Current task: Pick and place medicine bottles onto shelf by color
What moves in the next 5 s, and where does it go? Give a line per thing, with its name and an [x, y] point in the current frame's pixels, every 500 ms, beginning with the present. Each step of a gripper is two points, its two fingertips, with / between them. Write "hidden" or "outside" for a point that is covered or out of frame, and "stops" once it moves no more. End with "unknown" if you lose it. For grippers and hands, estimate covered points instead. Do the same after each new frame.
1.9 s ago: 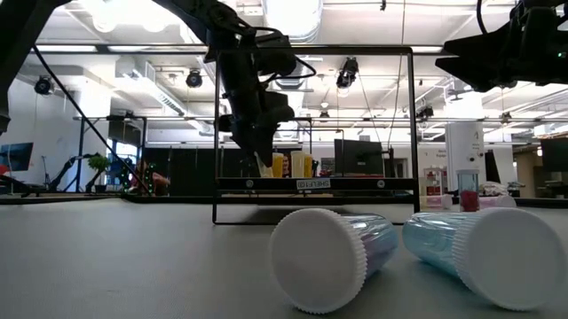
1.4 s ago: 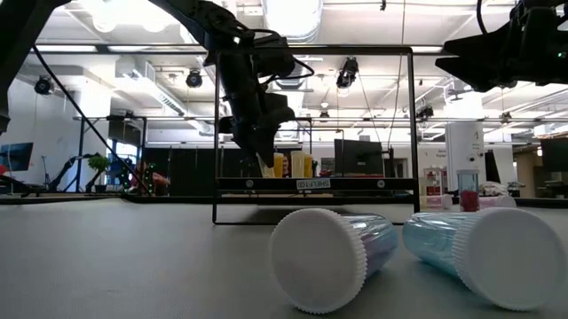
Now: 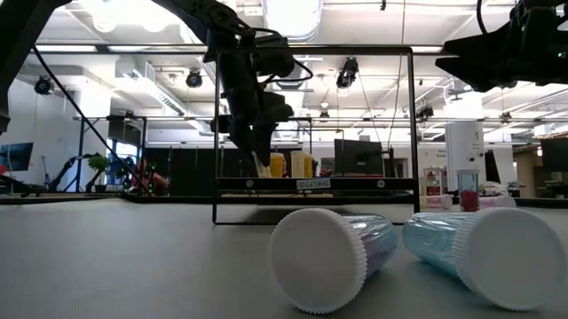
pale yellow medicine bottle: [262, 165] [262, 166] [241, 181] [221, 192] [212, 192] [212, 192] [212, 192] [209, 185] [204, 173] [201, 184] [199, 194]
left gripper: [267, 167]/[259, 164] [268, 169]/[257, 167] [269, 170]/[253, 169] [252, 174]/[232, 174] [225, 181]/[203, 180] [221, 185]/[199, 183] [220, 185]/[201, 183] [217, 179]/[199, 177] [212, 168]/[195, 167] [205, 177]/[190, 178] [203, 188]/[187, 190]

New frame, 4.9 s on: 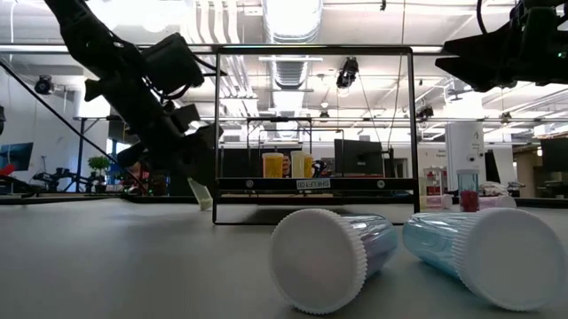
pale yellow medicine bottle: [201, 192] [191, 199] [187, 200] [180, 202] [177, 204] [177, 204] [177, 204] [184, 197] [190, 191] [227, 166] [250, 158]
left gripper: [206, 184]/[188, 187] [192, 202]/[181, 200] [188, 205]/[180, 202] [178, 206]/[181, 202] [161, 197]/[192, 198] [169, 192]/[193, 192] [195, 209]/[174, 206] [200, 202]/[180, 199] [204, 195]/[186, 192] [240, 166]/[225, 164] [263, 152]/[250, 153]

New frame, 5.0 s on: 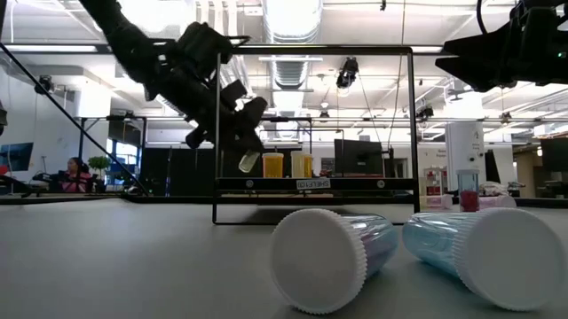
pale yellow medicine bottle: [250, 158] [255, 149] [261, 144] [264, 156] [266, 158] [267, 162] [267, 166] [268, 167] [268, 167] [266, 166] [263, 166]
left gripper: [263, 152]/[250, 153] [269, 140]/[258, 142] [273, 133]/[264, 135] [276, 144]/[268, 144] [278, 145]/[269, 147] [279, 149]/[270, 150] [280, 154]/[271, 155] [280, 156]/[271, 157] stops

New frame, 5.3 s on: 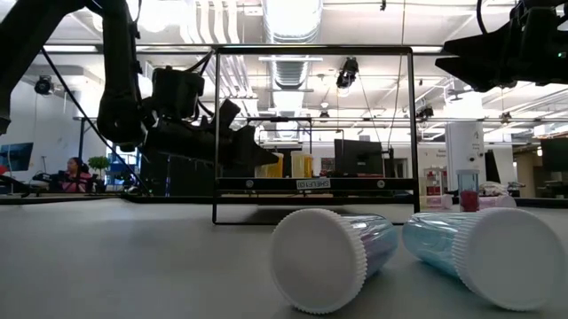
pale yellow medicine bottle: [261, 166] [261, 166] [261, 166] [261, 166] [261, 166] [261, 166] [262, 166] [266, 166] [274, 166] stops
left gripper: [279, 159]/[266, 160] [280, 157]/[268, 158] [282, 144]/[272, 145] [265, 125]/[259, 127] [249, 141]/[245, 143] [254, 161]/[250, 162] [259, 167]/[256, 167] [265, 167]/[262, 167] [271, 162]/[268, 162] [263, 145]/[259, 146] [240, 100]/[237, 102]

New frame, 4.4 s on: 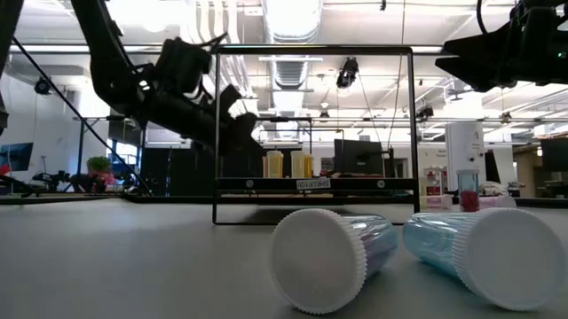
left gripper: [267, 154]/[264, 155] [244, 109]/[241, 111] [233, 97]/[230, 98] [207, 83]/[204, 85] [193, 86]/[190, 88] [186, 94]/[184, 95] [190, 107]/[188, 108] [190, 98]/[187, 99] [181, 70]/[179, 72] [162, 46]/[159, 48] [137, 25]/[134, 27]
right gripper: [435, 62]/[443, 45] [435, 62]/[443, 45] [435, 62]/[443, 45] [435, 62]/[443, 45] [435, 62]/[443, 45] [435, 62]/[443, 45] [437, 56]/[446, 35] [438, 51]/[448, 24] [435, 55]/[446, 24] [428, 80]/[432, 54] [417, 117]/[411, 101]

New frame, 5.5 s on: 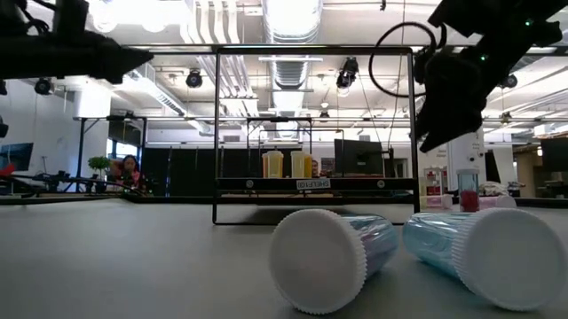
left gripper: [154, 55]/[150, 57] [163, 73]/[161, 74] [167, 83]/[164, 83] [167, 86]/[163, 84] [149, 57]/[146, 55] [135, 35]/[133, 33] [142, 41]/[140, 40] [148, 48]/[146, 47] [153, 54]/[150, 53] [155, 58]/[152, 56] [157, 61]/[154, 59]
right gripper: [421, 151]/[413, 139] [420, 150]/[413, 139] [419, 149]/[413, 139] [419, 149]/[412, 138] [419, 147]/[408, 133] [424, 149]/[408, 134] [443, 161]/[417, 158] [440, 170]/[414, 166] [428, 162]/[397, 152] [459, 172]/[418, 166] [491, 182]/[439, 179]

